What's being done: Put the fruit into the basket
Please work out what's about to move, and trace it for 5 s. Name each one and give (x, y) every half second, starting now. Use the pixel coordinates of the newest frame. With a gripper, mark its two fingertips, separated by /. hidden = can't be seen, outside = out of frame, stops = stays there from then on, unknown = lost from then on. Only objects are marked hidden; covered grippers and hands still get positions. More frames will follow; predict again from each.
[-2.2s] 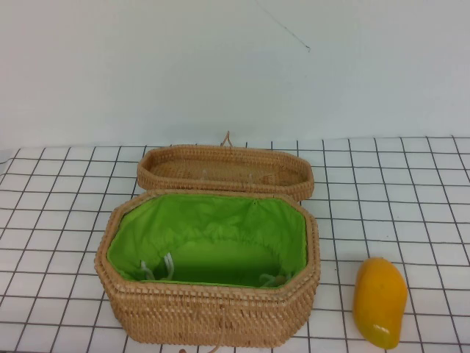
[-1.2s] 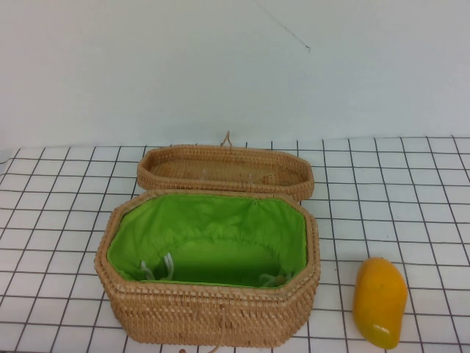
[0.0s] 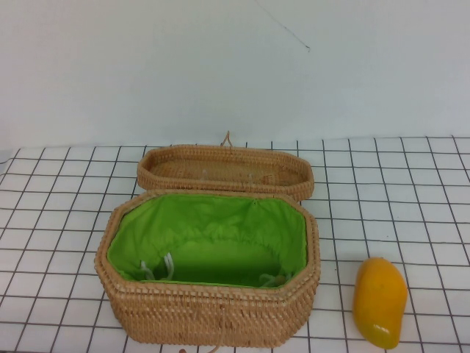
yellow mango: (380, 302) (380, 302) (380, 302) (380, 302) (380, 302) (380, 302) (379, 302) (379, 302) (375, 290) (323, 140) (218, 227)
robot's right gripper: outside outside outside outside outside (451, 150)/(453, 151) (420, 247)/(443, 252) (369, 264)/(422, 277) (368, 266)/(410, 274) (330, 131)/(368, 125) (235, 215)/(250, 185)

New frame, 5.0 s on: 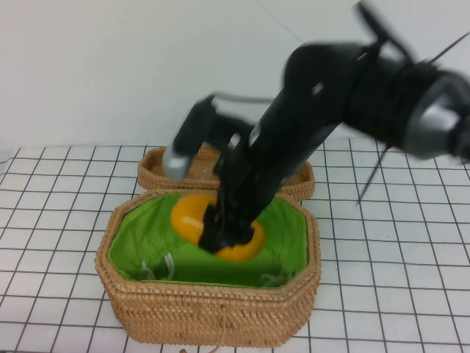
yellow mango: (218, 227) (209, 268) (208, 263) (216, 268) stops
robot's right gripper: (235, 215)/(250, 185) (238, 252)/(258, 217) (235, 163)/(238, 157) (277, 26)/(277, 26) (361, 58)/(361, 58) (440, 254)/(441, 254) outside outside outside outside outside

